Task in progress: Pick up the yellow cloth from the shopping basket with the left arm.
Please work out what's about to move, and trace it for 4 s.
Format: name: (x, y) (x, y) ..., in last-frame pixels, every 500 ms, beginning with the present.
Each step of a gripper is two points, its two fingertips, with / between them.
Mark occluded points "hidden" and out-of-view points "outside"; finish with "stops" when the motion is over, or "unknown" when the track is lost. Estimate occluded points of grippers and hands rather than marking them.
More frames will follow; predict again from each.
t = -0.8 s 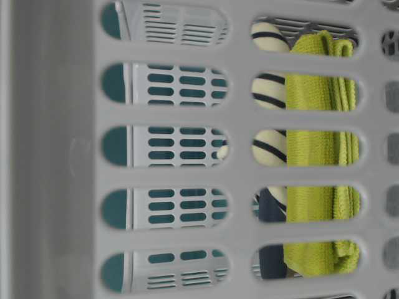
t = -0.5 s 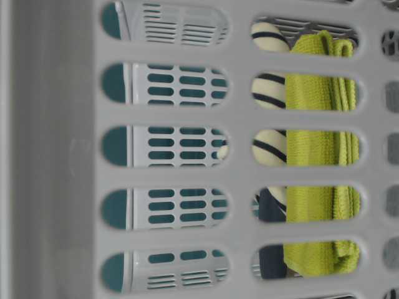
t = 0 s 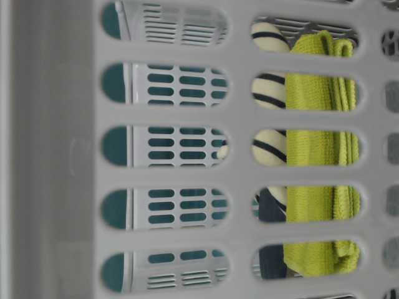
robot gripper: outside outside (286, 158)/(263, 178) (327, 156)/(307, 172) outside outside outside outside outside

